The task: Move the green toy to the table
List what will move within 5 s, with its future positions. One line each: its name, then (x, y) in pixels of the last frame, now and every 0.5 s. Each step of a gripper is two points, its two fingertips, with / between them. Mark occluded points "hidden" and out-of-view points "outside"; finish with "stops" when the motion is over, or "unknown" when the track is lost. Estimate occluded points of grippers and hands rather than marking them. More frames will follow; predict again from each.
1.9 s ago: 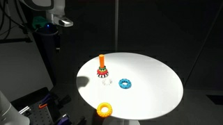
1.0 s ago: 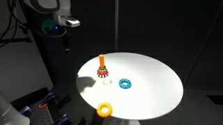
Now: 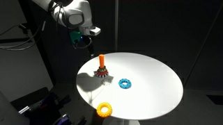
gripper: (92, 58)/(89, 53) (92, 58)/(89, 53) (96, 61)/(93, 55) (101, 67)/(97, 61) (103, 69)/(99, 64) (103, 70)/(99, 65) (104, 70)/(99, 65) (104, 70)/(99, 66) (104, 70)/(100, 66) (105, 68)/(102, 65) (105, 66)/(102, 64)

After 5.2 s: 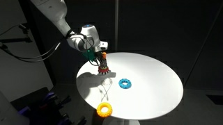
dark green ring: (103, 65) (103, 66) (103, 66) (103, 67) (103, 67) (103, 67) (103, 67) (104, 66) (105, 65) (105, 62) (106, 53)
gripper: (105, 66)/(102, 64) (105, 68)/(102, 65) (106, 68)/(101, 64) (106, 68)/(100, 64) (106, 68)/(100, 64) (106, 69)/(100, 65) (106, 70)/(101, 66) (105, 70)/(102, 67) (105, 69)/(102, 66) (106, 66)/(102, 63) (106, 57)/(103, 54)

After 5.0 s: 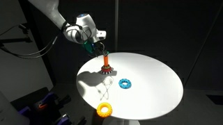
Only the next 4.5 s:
dark green ring: (106, 53) (106, 44) (105, 48) (104, 54) (102, 61) (102, 66) (103, 71) (97, 79) (94, 79) (94, 79)
gripper: (106, 57)/(103, 54) (106, 48)/(102, 45) (105, 52)/(101, 49) (102, 58)/(100, 55) (101, 63)/(98, 59) (101, 69)/(98, 65) (102, 74)/(99, 70) (102, 76)/(98, 70) (101, 75)/(97, 69) (98, 72)/(95, 66)

